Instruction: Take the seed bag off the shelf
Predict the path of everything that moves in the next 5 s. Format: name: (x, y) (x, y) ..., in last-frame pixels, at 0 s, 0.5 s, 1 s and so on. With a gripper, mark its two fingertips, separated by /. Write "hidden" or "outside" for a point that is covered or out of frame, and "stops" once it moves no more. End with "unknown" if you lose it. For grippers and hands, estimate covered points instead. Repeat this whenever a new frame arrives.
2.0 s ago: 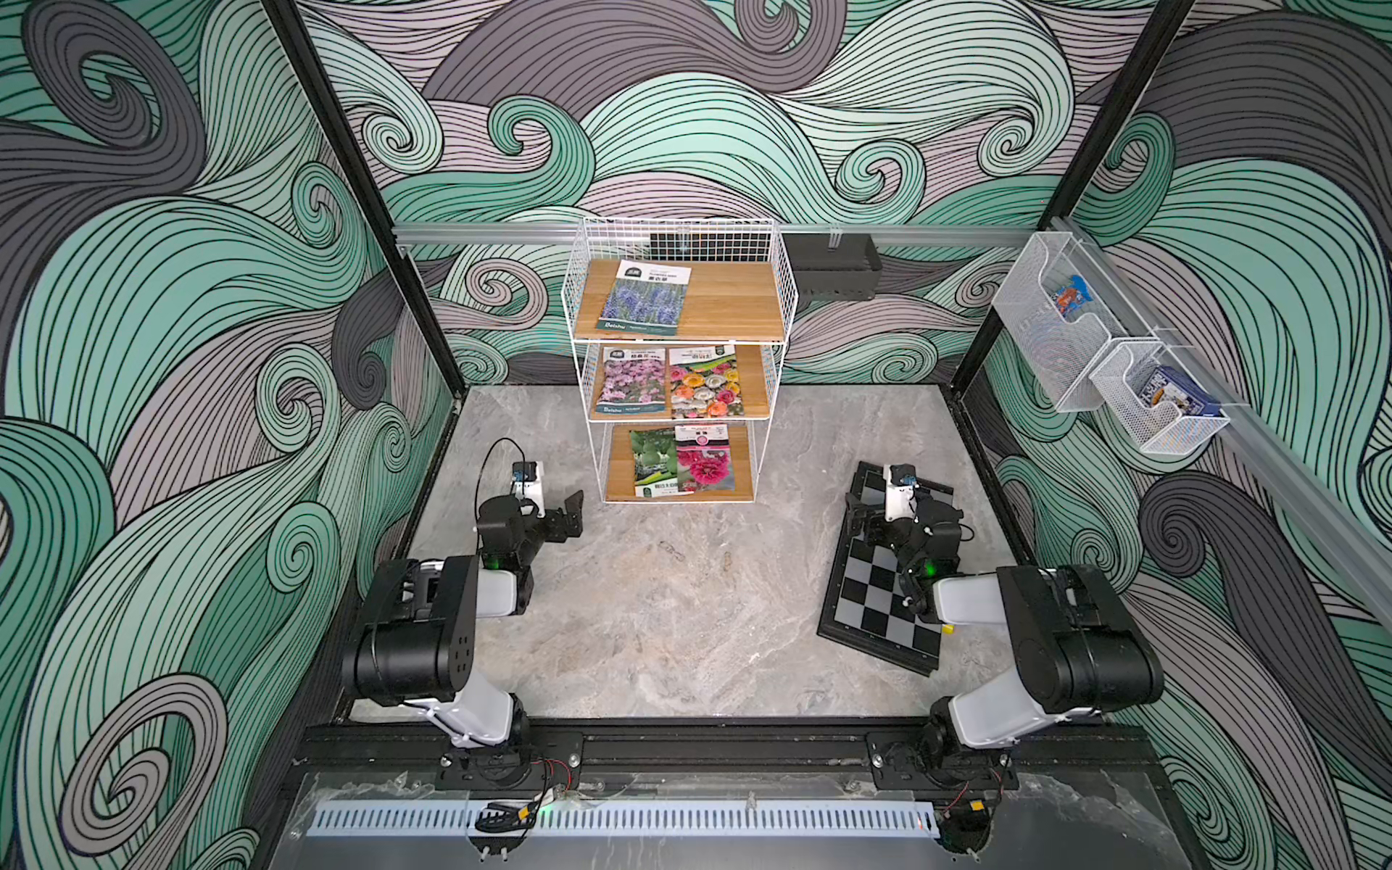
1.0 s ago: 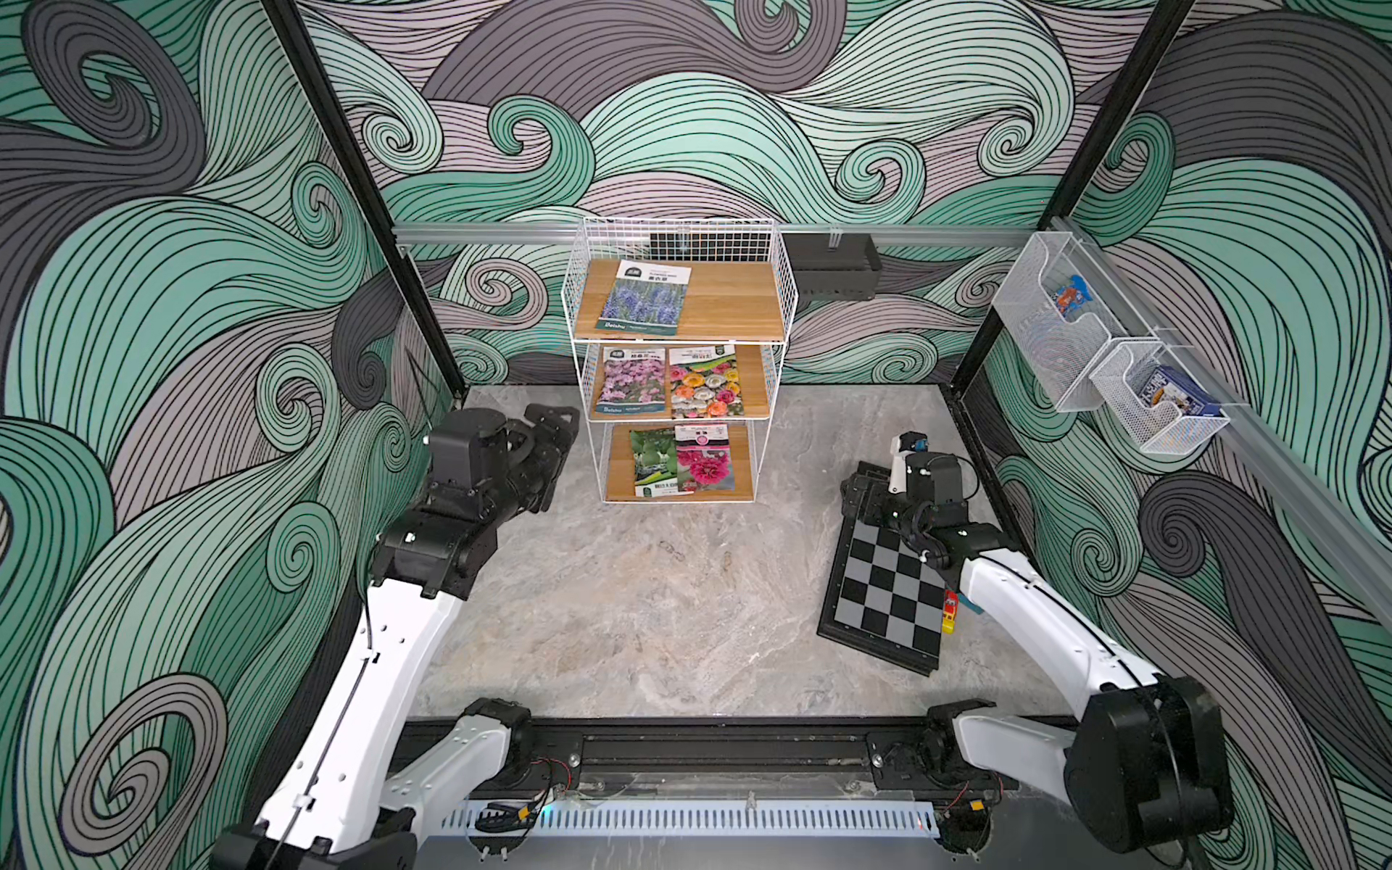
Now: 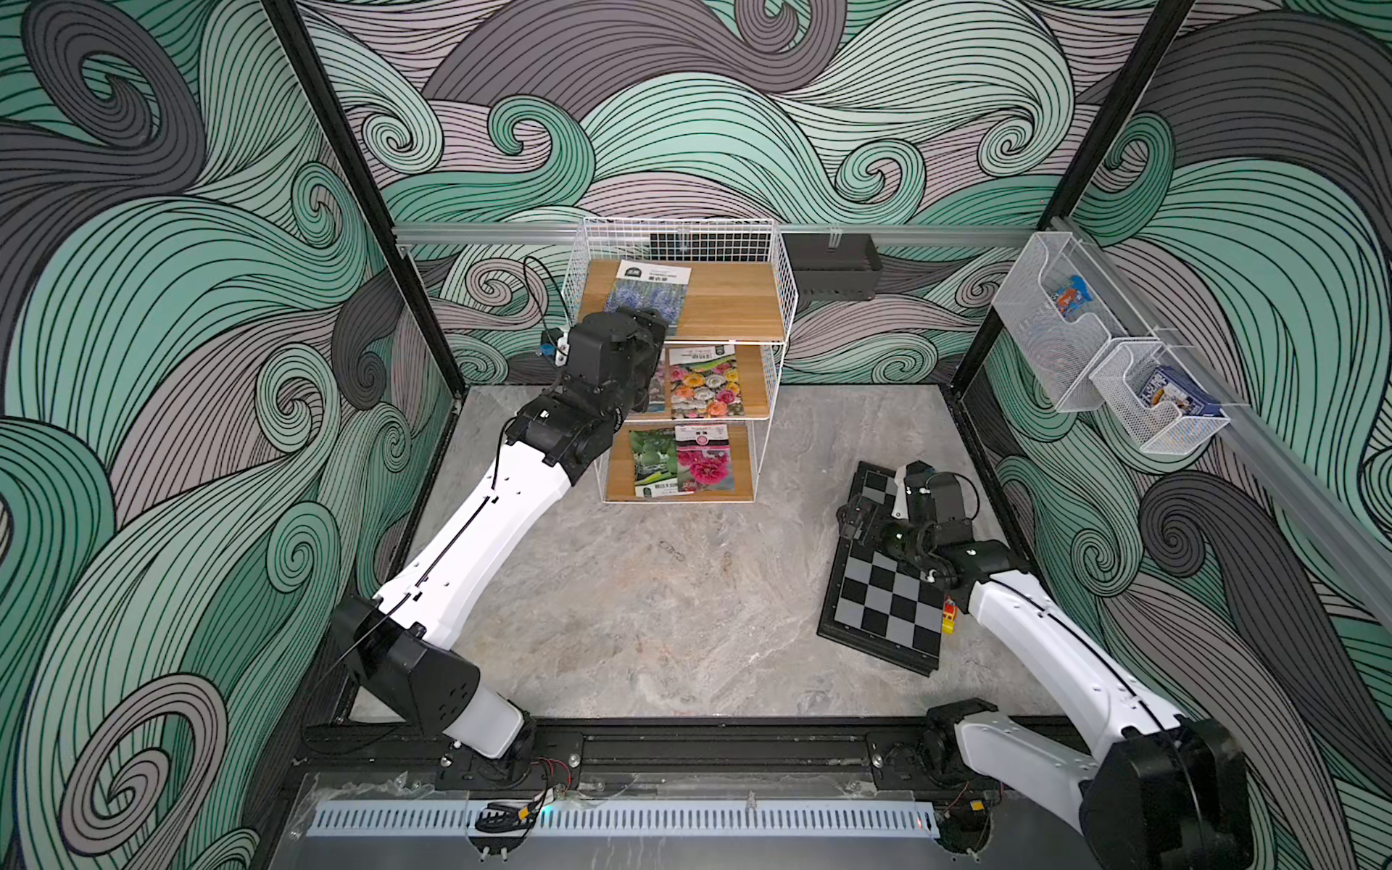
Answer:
robot's left gripper: (641, 368)/(654, 312) (633, 370)/(643, 318) (635, 365)/(644, 326) (635, 354)/(643, 326) (637, 342)/(641, 327) (638, 340)/(641, 328) (633, 348)/(638, 324) (623, 355)/(631, 311) (630, 347)/(633, 324) stops

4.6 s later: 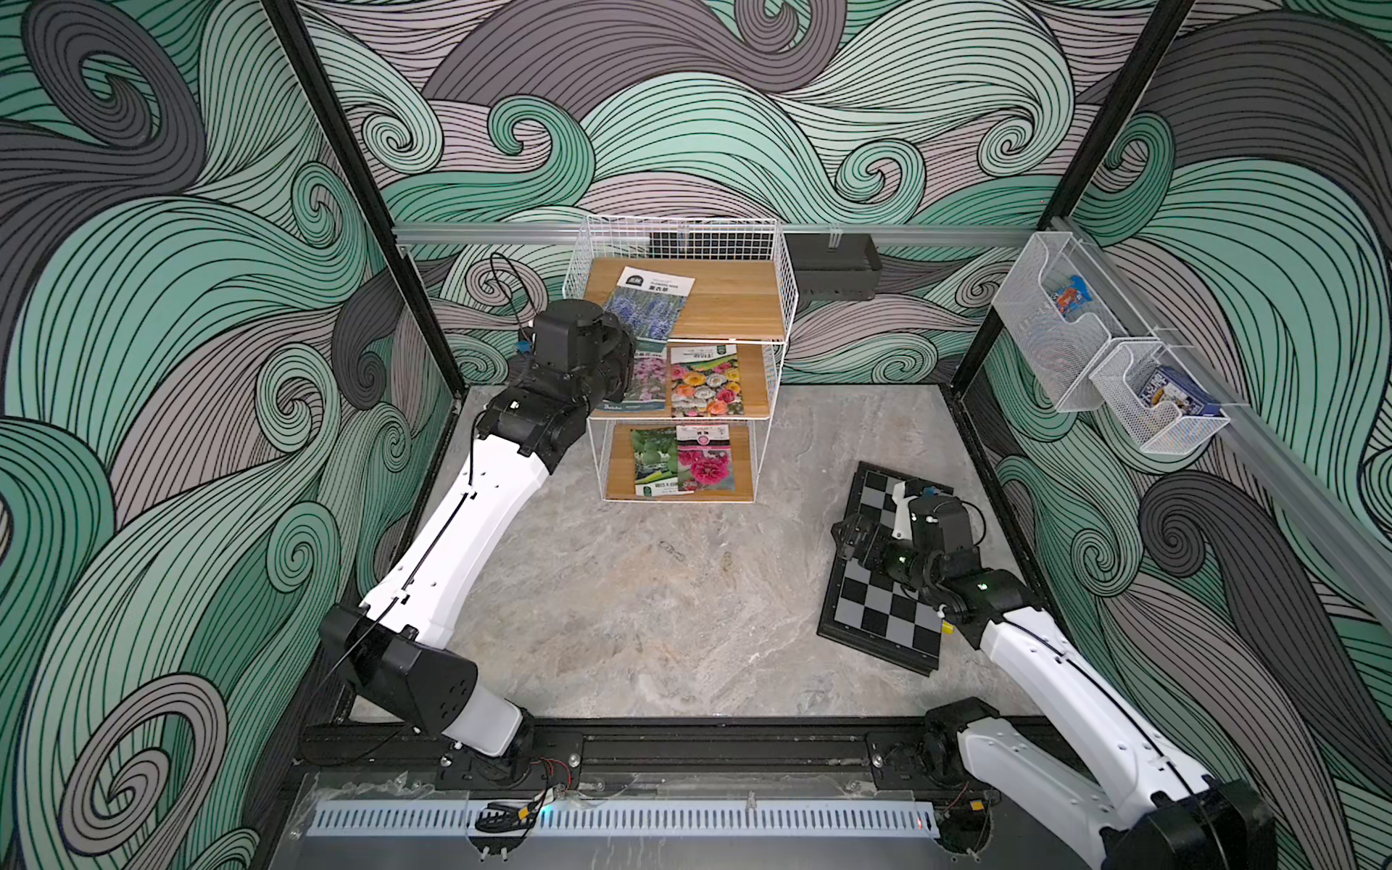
blue lavender seed bag: (646, 304) (646, 304) (646, 307) (645, 308) (641, 307) (647, 307) (651, 297) (659, 277) (681, 368) (724, 492) (747, 549)
robot's left gripper: (627, 339)/(628, 329) (627, 339)/(628, 328) (627, 340)/(628, 329) (623, 339)/(624, 323) (615, 325)/(615, 310) (623, 326)/(623, 324) (627, 324)/(627, 322) (630, 283)/(630, 281) (638, 380)/(638, 378) (678, 511)/(678, 510) (718, 549)/(718, 547)
robot's right gripper: (833, 528)/(879, 549) (833, 528)/(878, 549) (832, 529)/(878, 550) (832, 529)/(877, 550) (831, 530)/(877, 551) (831, 532)/(877, 553) (832, 532)/(877, 552) (832, 520)/(878, 539) (838, 506)/(885, 524) (854, 495)/(899, 519) (851, 499)/(896, 524)

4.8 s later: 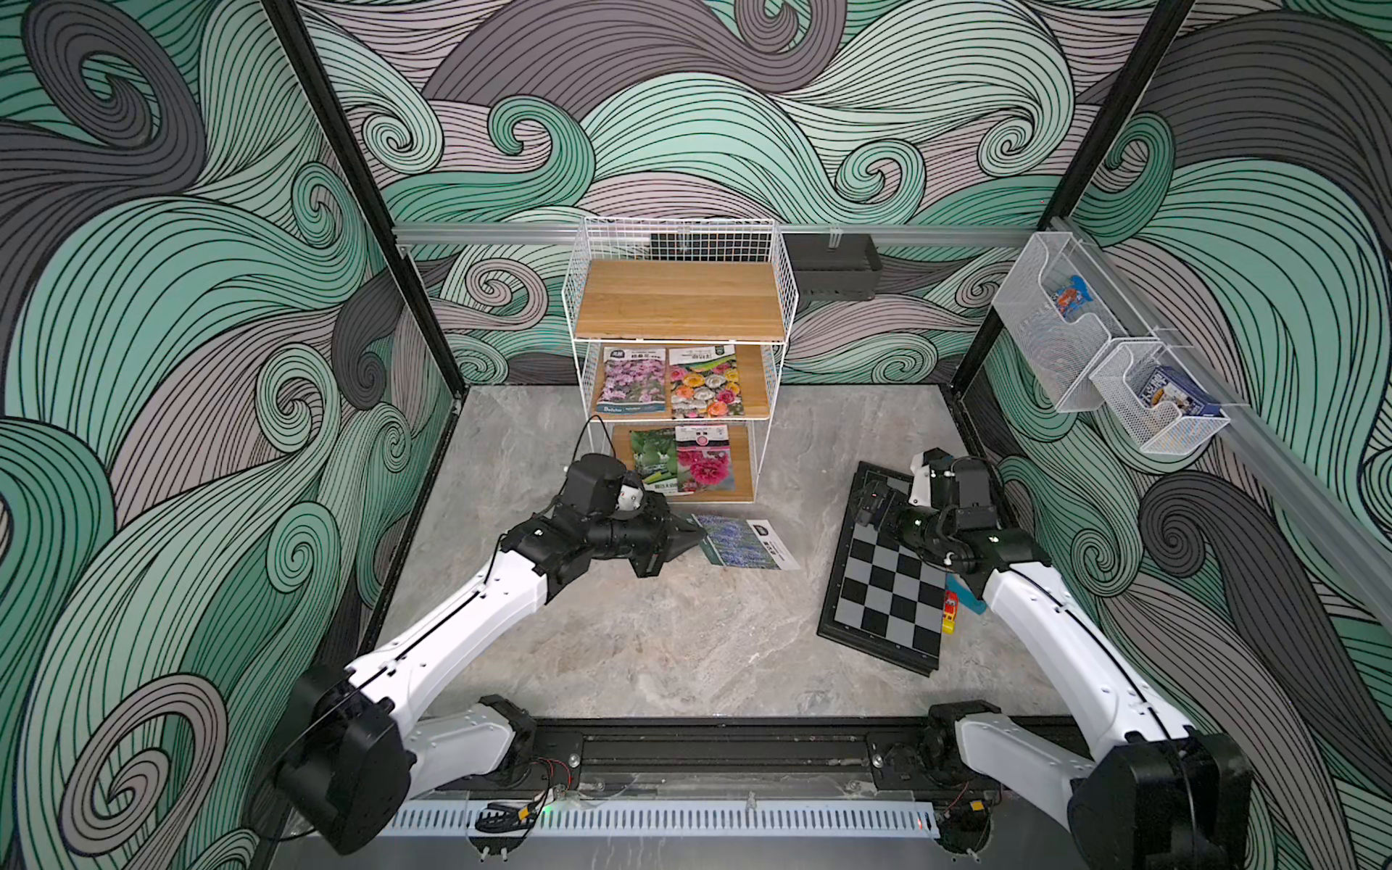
blue lavender seed bag: (744, 542) (750, 561) (758, 572) stops
robot's left gripper: (704, 536)/(705, 534) (725, 556)/(726, 555) (701, 589)/(732, 547) (623, 517)/(660, 470) (618, 464)/(646, 417) (622, 438)/(643, 390) (623, 444)/(640, 399) (634, 432)/(642, 403) (639, 430)/(645, 407) (634, 422)/(636, 411) (631, 413)/(631, 411)
robot's right gripper: (851, 498)/(897, 523) (851, 501)/(897, 526) (851, 502)/(896, 527) (846, 507)/(891, 532) (843, 515)/(889, 538) (841, 518)/(886, 541) stops

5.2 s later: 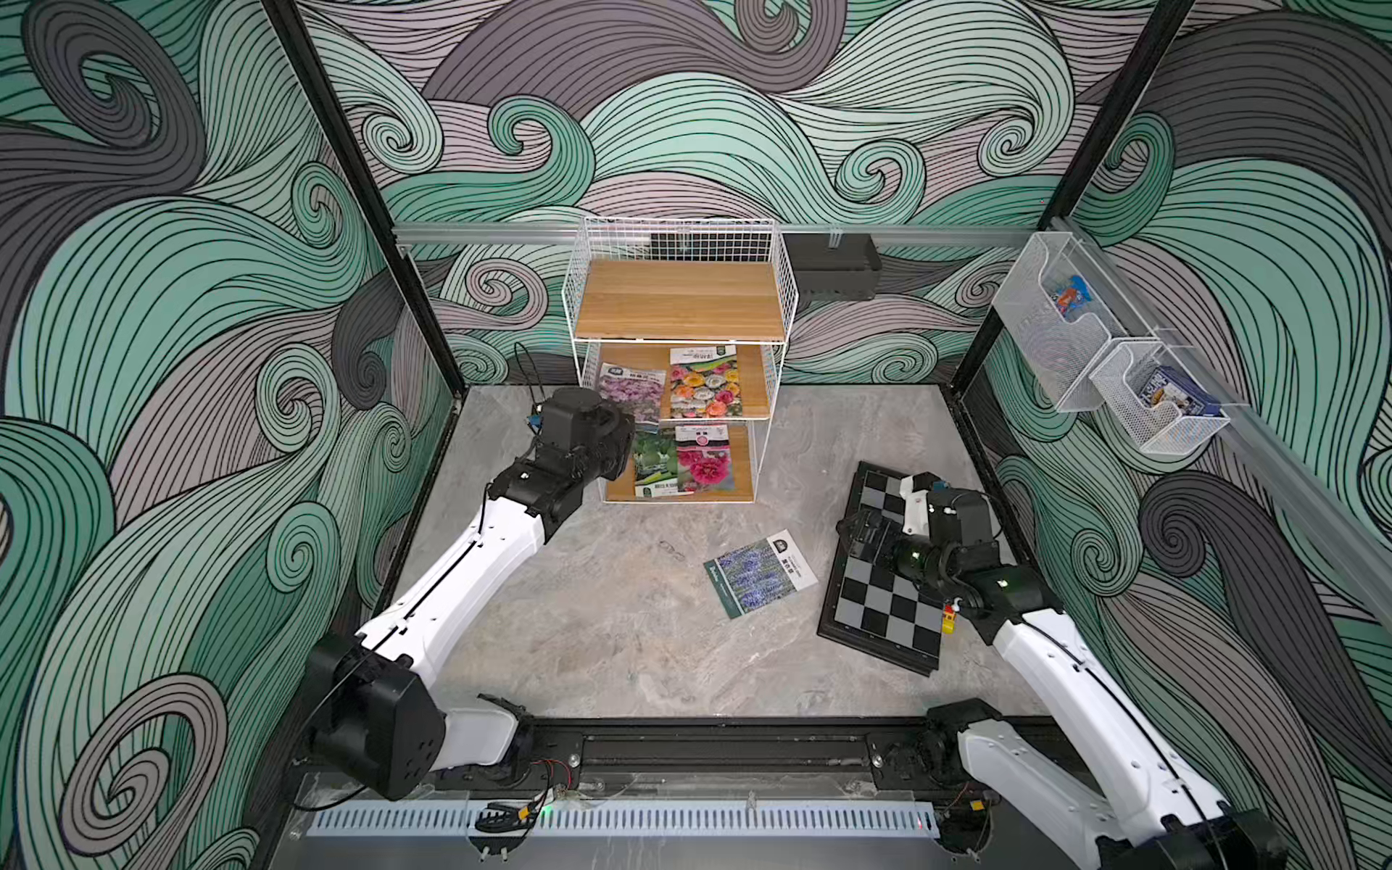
pink-purple flower seed bag: (629, 396) (626, 431) (636, 517) (661, 547) (674, 572) stops
robot's left gripper: (629, 419)/(630, 417) (620, 455)/(621, 453) (637, 527)/(638, 526) (661, 559)/(662, 558) (642, 614)/(666, 576) (666, 497)/(692, 454) (689, 442)/(713, 399) (686, 430)/(700, 400) (688, 424)/(697, 404) (687, 420)/(691, 408) (687, 416)/(688, 411)

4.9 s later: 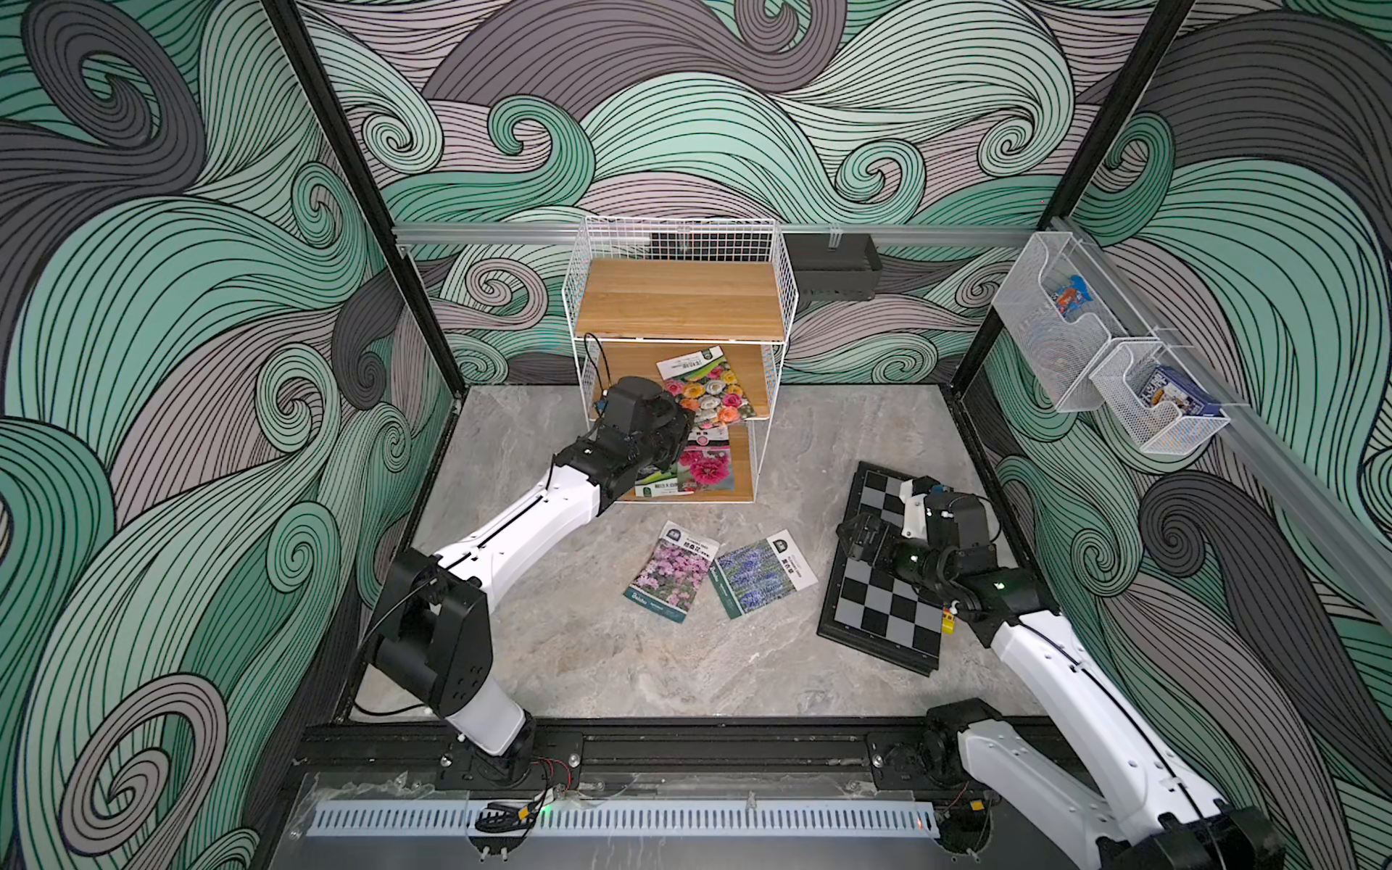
multicolored flower seed bag: (707, 389) (694, 394) (698, 472) (658, 536) (622, 563) (606, 548) (606, 572) (624, 587) stops
robot's left gripper: (687, 420)/(690, 412) (677, 408)/(678, 407) (667, 494)/(668, 492) (632, 567)/(633, 566) (592, 569)/(593, 568) (577, 547)/(578, 546) (576, 590)/(577, 589) (595, 601)/(596, 600) (572, 622)/(599, 597) (580, 582)/(606, 545) (623, 532)/(643, 498)

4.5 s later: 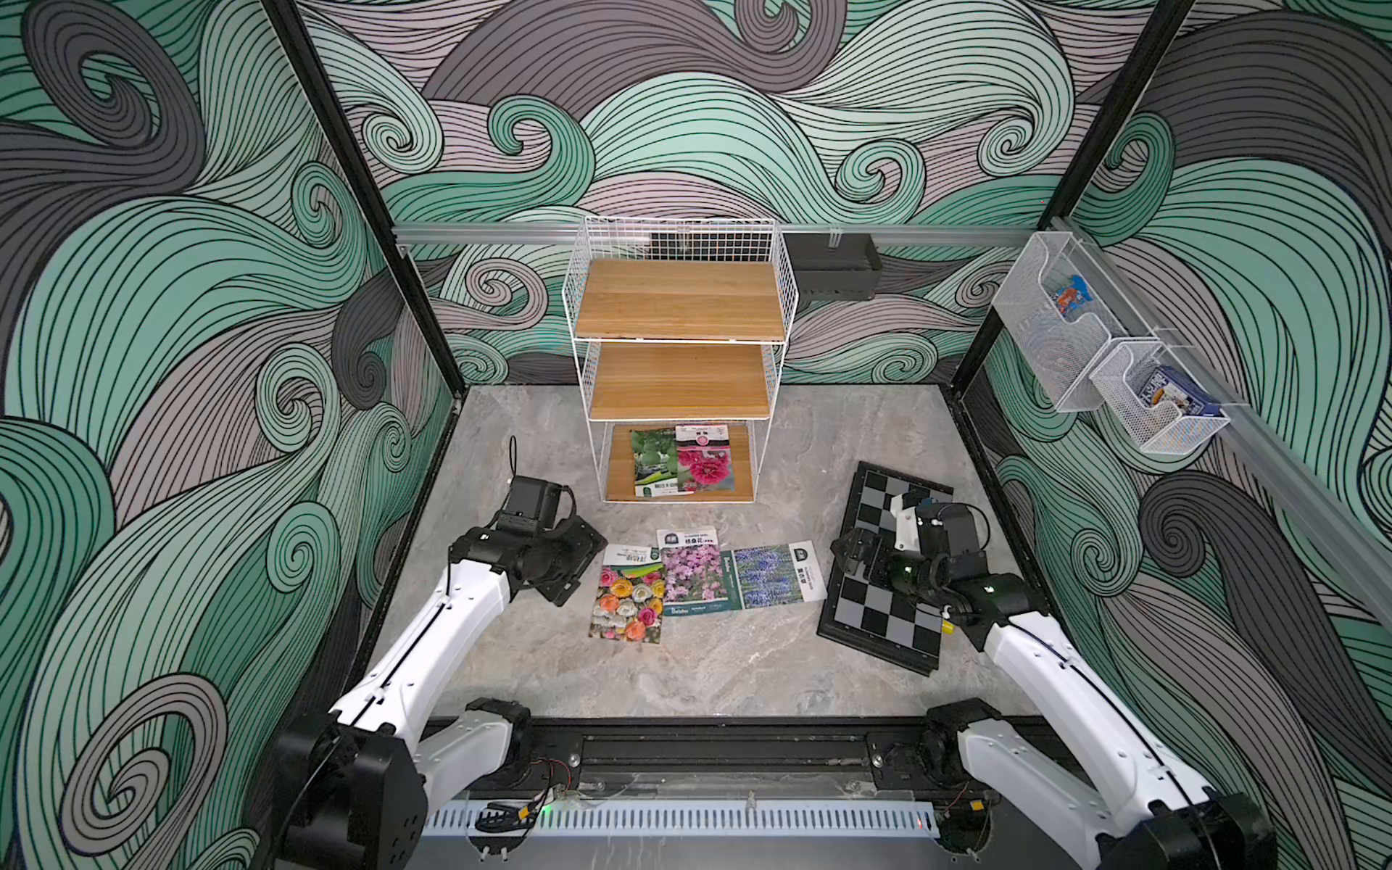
robot's left gripper: (580, 582)/(606, 545) (623, 532)/(643, 498) (636, 517)/(655, 484) (641, 503)/(657, 473) (648, 495)/(654, 483) (650, 486)/(651, 485) (644, 482)/(650, 470) (641, 506)/(651, 486) (640, 494)/(650, 473) (634, 481)/(643, 463) (642, 473)/(648, 458)
robot's right gripper: (832, 546)/(877, 566) (829, 550)/(872, 570) (830, 559)/(873, 578) (831, 570)/(876, 588) (832, 577)/(877, 592) (834, 585)/(878, 598) stops

